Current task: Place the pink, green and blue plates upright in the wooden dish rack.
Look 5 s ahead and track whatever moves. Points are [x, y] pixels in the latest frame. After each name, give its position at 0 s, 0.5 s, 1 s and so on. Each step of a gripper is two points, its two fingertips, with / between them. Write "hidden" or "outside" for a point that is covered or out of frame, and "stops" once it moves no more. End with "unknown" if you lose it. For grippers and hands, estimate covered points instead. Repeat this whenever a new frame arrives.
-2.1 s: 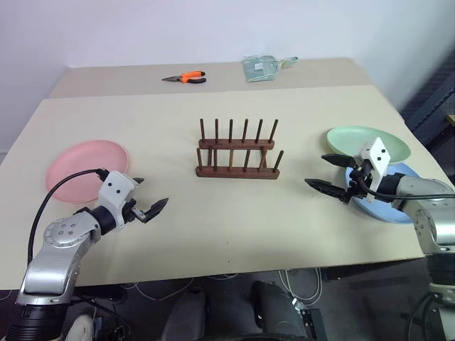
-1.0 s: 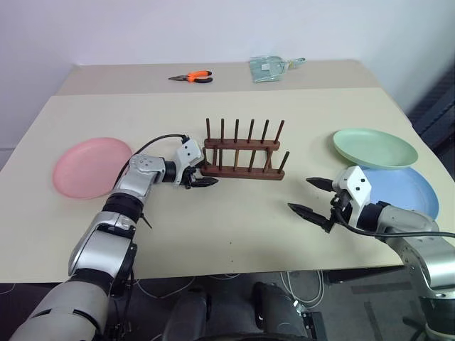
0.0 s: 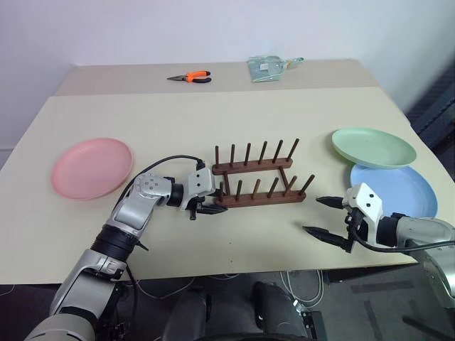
wooden dish rack: [259, 178] [256, 178] [257, 172] [253, 157] [251, 156] [254, 156] [257, 156] [250, 156] stops
pink plate: [92, 168] [88, 171] [92, 168] [91, 169] [87, 171] [96, 161] [130, 121] [246, 60] [281, 58] [306, 62] [301, 90]
left gripper: [227, 209]/[221, 192] [216, 210]/[212, 193] [234, 208]/[230, 201] [226, 189]/[218, 181] [172, 176]/[158, 164] [74, 169]/[71, 164] [102, 139]/[97, 133] [201, 59]/[198, 57] [184, 67]/[169, 65] [181, 84]/[159, 80] [206, 125]/[189, 116]
right gripper: [302, 227]/[316, 199] [302, 213]/[309, 201] [290, 198]/[293, 195] [282, 182]/[287, 174] [272, 190]/[284, 157] [263, 189]/[273, 156] [264, 173]/[275, 139] [250, 106]/[247, 136] [276, 99]/[283, 104] [303, 88]/[319, 83] [323, 82]/[341, 78]

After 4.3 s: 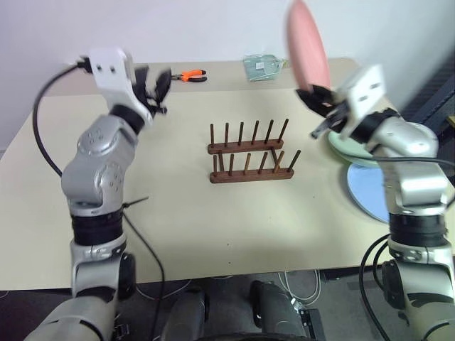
pink plate: [309, 51] [303, 79] [298, 107] [295, 129] [292, 128] [290, 128] [292, 128] [294, 128] [298, 129] [296, 129] [294, 129]
green plate: [370, 146] [370, 146] [371, 146] [372, 146] [375, 140] [371, 133] [330, 122] [290, 112] [263, 119] [261, 124] [259, 129]
blue plate: [390, 193] [390, 193] [391, 193] [392, 193] [389, 190] [388, 188] [389, 188] [389, 189] [390, 188] [389, 186] [389, 183]
left gripper: [171, 68]/[147, 66] [196, 109]/[177, 102] [221, 149]/[207, 137] [242, 182]/[230, 166] [243, 185]/[233, 168] [242, 186]/[231, 169] [227, 185]/[216, 170] [213, 184]/[201, 170] [207, 183]/[196, 170] [218, 183]/[207, 169] [229, 183]/[219, 169]
right gripper: [296, 90]/[310, 85] [315, 84]/[332, 80] [334, 79]/[355, 75] [369, 77]/[401, 73] [368, 126]/[383, 121] [359, 150]/[365, 145] [322, 131]/[327, 127] [285, 112]/[289, 109] [267, 109]/[271, 107] [305, 143]/[310, 140] [342, 178]/[348, 172]

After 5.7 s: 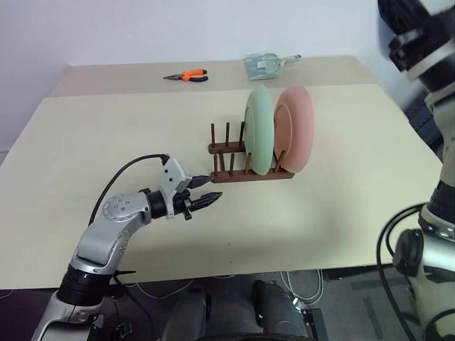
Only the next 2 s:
blue plate: hidden [214, 58] [215, 96] [217, 116] [218, 132]
left gripper: [223, 193]/[212, 178] [183, 190]/[171, 178] [180, 188]/[169, 177] [179, 186]/[167, 175] [172, 183]/[159, 172]
right gripper: [378, 0]/[387, 0] [213, 36]/[218, 34] [253, 83]/[261, 79] [309, 117]/[321, 110] [350, 161]/[365, 151]

